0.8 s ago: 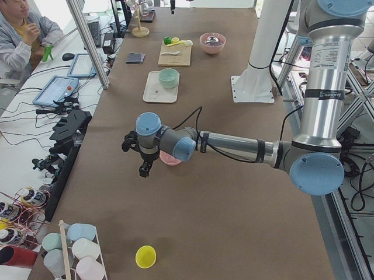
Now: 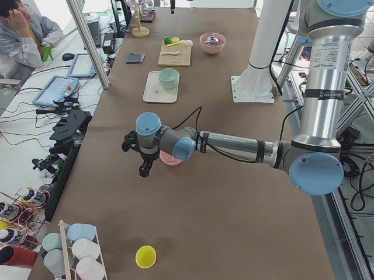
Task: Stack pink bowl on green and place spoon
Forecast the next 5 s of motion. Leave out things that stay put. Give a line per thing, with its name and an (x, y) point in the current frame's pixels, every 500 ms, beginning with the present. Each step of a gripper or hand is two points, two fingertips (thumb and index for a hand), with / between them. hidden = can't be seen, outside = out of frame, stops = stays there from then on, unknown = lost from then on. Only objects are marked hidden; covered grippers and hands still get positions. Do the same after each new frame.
small pink bowl: (172, 156) (172, 156) (172, 156) (172, 156) (172, 156) (171, 153) (167, 138) (163, 124) (161, 100) (163, 70) (166, 68)
robot's left gripper: (147, 175)/(155, 158) (147, 174)/(155, 157) (149, 171)/(158, 155) (148, 171)/(156, 155) (156, 167)/(163, 152) (165, 168)/(170, 154) (168, 171)/(171, 163) (164, 155)/(164, 154) (154, 105)/(154, 105) (162, 76)/(163, 76) (166, 75)/(166, 74)
robot's right gripper: (172, 14)/(171, 10) (172, 13)/(172, 10) (172, 11)/(171, 7) (173, 10)/(172, 7) (174, 12)/(173, 8) (174, 12)/(173, 9) (173, 12)/(172, 9) (171, 13)/(171, 10) (168, 23)/(169, 20) (168, 40)/(169, 36) (169, 47)/(170, 41)

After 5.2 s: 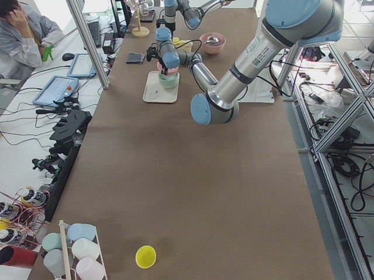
small pink bowl: (168, 67) (168, 72) (169, 75) stops
human hand on the left: (11, 19)/(11, 12) (11, 19)/(11, 12) (12, 19)/(13, 12) (15, 18)/(17, 12) (18, 17)/(22, 12) (21, 16)/(25, 12) (21, 18)/(24, 11) (22, 19)/(23, 10) (22, 19)/(23, 10) (22, 19)/(23, 10) (29, 28)/(32, 25)
robot's left gripper: (166, 75)/(166, 75) (165, 80)/(166, 74) (163, 82)/(167, 71) (161, 83)/(164, 71) (150, 103)/(156, 90) (145, 115)/(152, 102) (137, 126)/(145, 113) (121, 160)/(131, 145) (128, 176)/(138, 160) (131, 178)/(139, 162) (132, 180)/(141, 163)
robot's right gripper: (169, 48)/(170, 42) (167, 53)/(168, 47) (165, 55)/(166, 51) (165, 55)/(166, 55) (158, 59)/(158, 59) (158, 67)/(159, 66) (156, 48)/(160, 45) (159, 18)/(160, 14) (165, 11)/(165, 7) stops

